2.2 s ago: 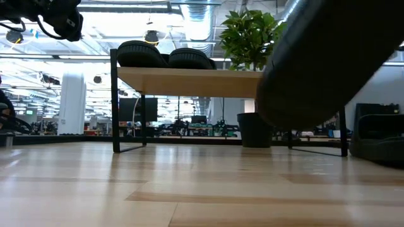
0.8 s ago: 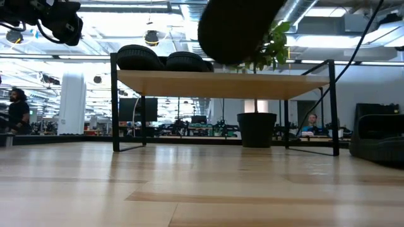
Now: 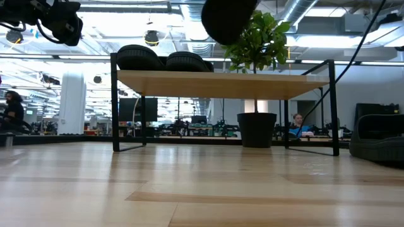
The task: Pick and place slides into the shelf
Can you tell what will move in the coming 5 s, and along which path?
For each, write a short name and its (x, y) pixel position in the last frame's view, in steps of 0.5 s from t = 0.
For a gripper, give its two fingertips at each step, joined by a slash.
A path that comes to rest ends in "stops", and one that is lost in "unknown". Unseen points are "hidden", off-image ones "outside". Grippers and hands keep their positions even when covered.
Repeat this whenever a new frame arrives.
black slide sandal: (237, 0) (245, 14) (252, 42) (255, 52) (252, 59) (249, 64) (248, 65) (246, 64) (242, 61) (240, 62) (238, 63)
robot's right gripper: outside outside (262, 14)/(262, 14) (264, 25)/(264, 25) (259, 38)/(259, 38) (256, 41)/(256, 41) (256, 40)/(256, 40) (254, 38)/(254, 38) (249, 37)/(249, 37) (244, 53)/(244, 53) (234, 48)/(234, 48)

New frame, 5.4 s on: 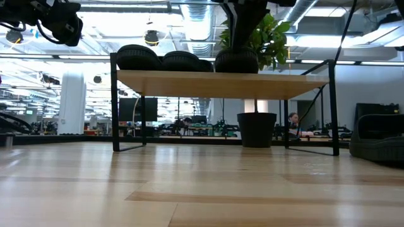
black slide sandal: (388, 141) (388, 141) (388, 141) (388, 141) (388, 141) (388, 141) (388, 141) (388, 141) (388, 138) (392, 127) (399, 98)
robot's right gripper: (237, 50)/(236, 50) (239, 52)/(232, 49) (236, 27)/(228, 19) outside (361, 43)/(357, 46) outside outside outside/(397, 104) outside/(400, 120) outside outside

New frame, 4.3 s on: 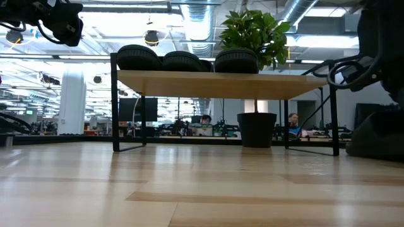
black slide sandal: (388, 137) (398, 112) (396, 69) (359, 30) (324, 22) (302, 30) (297, 36) (296, 41) (296, 48) (294, 55) (291, 61)
robot's right gripper: outside outside outside (370, 13)/(370, 13) (305, 28)/(305, 28) (291, 34)/(291, 34) (291, 39)/(291, 39) (292, 42)/(292, 42) (294, 55)/(294, 55) (291, 67)/(291, 67) (289, 74)/(289, 74)

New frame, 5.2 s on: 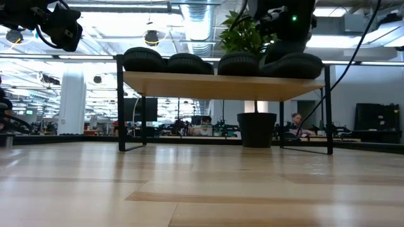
black slide sandal: (238, 67) (238, 67) (239, 67) (239, 67) (238, 67) (238, 67) (233, 66) (229, 65) (227, 63) (225, 62) (223, 61)
black slide sandal: (290, 63) (288, 64) (288, 65) (288, 67) (287, 67) (287, 67) (285, 63) (284, 61) (283, 60) (282, 59) (282, 56)
wooden shelf with black frame: (222, 102) (222, 102) (222, 102) (223, 103) (222, 103) (222, 103) (218, 102) (215, 101) (213, 101) stops
black slide sandal: (148, 62) (148, 62) (150, 63) (151, 63) (149, 62) (149, 62) (142, 61) (136, 60) (133, 60) (130, 59) (127, 59)
black slide sandal: (189, 66) (190, 66) (191, 66) (193, 66) (191, 66) (191, 66) (185, 65) (181, 63) (178, 63) (176, 62) (173, 61)
robot's right gripper: (289, 72)/(289, 72) (288, 77)/(288, 77) (286, 87)/(286, 87) (286, 90)/(286, 90) (283, 92)/(283, 92) (284, 90)/(284, 88) (284, 86)/(282, 81) (280, 78)/(279, 72) (281, 77)/(279, 70) (281, 77)/(278, 69) (282, 71)/(277, 64)

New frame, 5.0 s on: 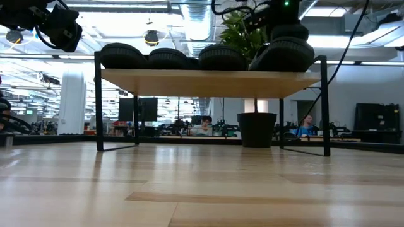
robot's left gripper: (77, 14)/outside (77, 14)/outside (77, 14)/outside (77, 15)/outside (77, 15)/outside (78, 16)/(60, 1) (78, 17)/(60, 2) outside outside outside outside
robot's right gripper: (282, 72)/(277, 65) (283, 56)/(279, 51) (291, 45)/(284, 41) (282, 16)/(290, 20) (278, 48)/(280, 45) (258, 10)/(262, 10) outside outside outside outside (268, 4)/(268, 4)

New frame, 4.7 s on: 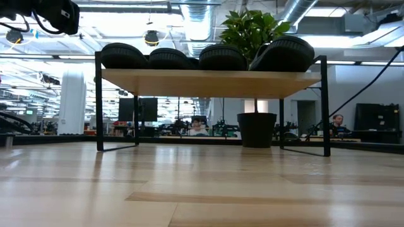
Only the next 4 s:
black slide sandal: (223, 61) (223, 61) (223, 61) (219, 61) (228, 63) (246, 66) (239, 66) (231, 64) (230, 62)
black slide sandal: (282, 55) (282, 55) (282, 56) (277, 57) (285, 59) (301, 62) (295, 61) (288, 57) (288, 56)
wooden shelf with black frame: (210, 100) (210, 100) (210, 100) (207, 100) (216, 101) (236, 102) (230, 102) (222, 102) (222, 101)
black slide sandal: (127, 59) (127, 59) (127, 59) (123, 59) (135, 61) (158, 64) (150, 64) (139, 64) (137, 63)
black slide sandal: (173, 61) (173, 61) (173, 61) (169, 61) (179, 63) (201, 66) (193, 66) (182, 65) (180, 64)
robot's right gripper: outside outside (270, 46)/(270, 46) (261, 75)/(261, 75) (267, 86)/(267, 86) (286, 79)/(286, 79) (281, 71)/(281, 71) (277, 69)/(277, 69) (279, 52)/(279, 52)

